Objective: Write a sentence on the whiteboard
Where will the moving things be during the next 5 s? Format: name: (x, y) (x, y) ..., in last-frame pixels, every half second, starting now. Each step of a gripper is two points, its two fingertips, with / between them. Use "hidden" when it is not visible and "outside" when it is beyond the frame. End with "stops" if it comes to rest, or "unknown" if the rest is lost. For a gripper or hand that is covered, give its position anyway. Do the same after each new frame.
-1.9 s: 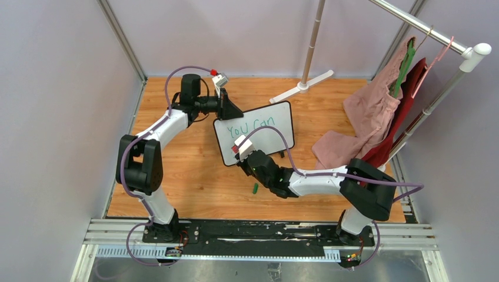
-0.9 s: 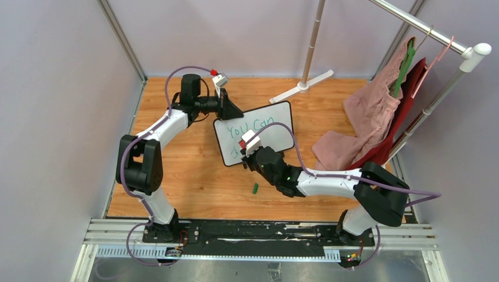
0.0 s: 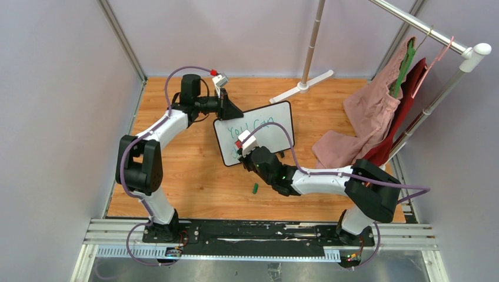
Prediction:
white marker with green ink: (243, 158) (246, 160) (248, 160) (248, 157) (248, 156) (246, 155) (248, 155) (260, 151) (272, 148) (279, 147) (271, 152)
robot's right gripper: (241, 151)/(242, 150) (243, 155)/(245, 154) (245, 155)/(247, 153) (247, 153)/(249, 151) (245, 150)/(247, 148) (243, 150)/(245, 148) (242, 151)/(244, 149) (254, 144)/(256, 143) (278, 141)/(280, 140) (276, 142)/(278, 141) (273, 145)/(275, 144)

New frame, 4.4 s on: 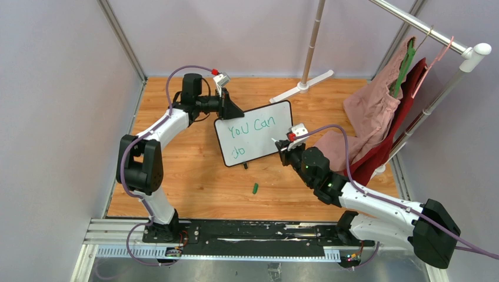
white marker with green ink: (281, 146) (273, 150) (266, 155) (260, 158) (258, 156) (256, 155) (256, 154) (256, 157) stops
robot's right gripper: (277, 142)/(279, 141) (274, 144)/(276, 142) (264, 145)/(266, 144) (254, 151)/(255, 150) (252, 144)/(254, 143) (251, 145)/(253, 144) (251, 146)/(253, 145) (253, 150)/(255, 148) (255, 153)/(257, 151) (258, 153)/(260, 152) (254, 151)/(256, 150)

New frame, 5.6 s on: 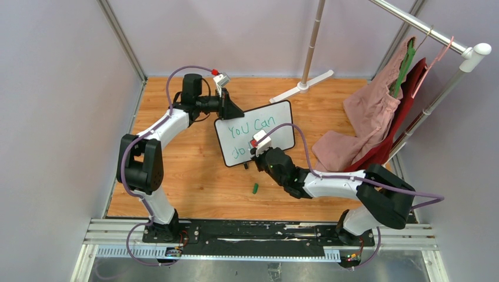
white marker with green ink: (257, 157) (257, 156) (259, 155) (264, 153) (270, 155) (268, 154) (261, 148) stops
robot's right gripper: (251, 151)/(253, 150) (253, 150)/(255, 149) (254, 149)/(256, 148) (259, 149)/(261, 148) (267, 152)/(269, 151) (263, 151)/(264, 150) (257, 143)/(259, 141) stops

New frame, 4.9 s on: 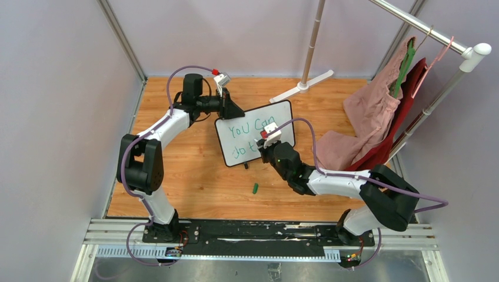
white marker with green ink: (263, 146) (264, 150) (265, 153) (265, 153) (264, 151) (266, 149) (268, 149) (270, 149) (273, 150) (275, 151) (280, 147)
robot's right gripper: (258, 142)/(260, 141) (260, 146)/(262, 145) (262, 152)/(264, 151) (261, 149)/(263, 148) (260, 147)/(262, 146) (261, 145)/(263, 144) (263, 144)/(265, 143) (267, 145)/(269, 144) (269, 147)/(271, 146) (271, 147)/(273, 146) (276, 141)/(278, 141)

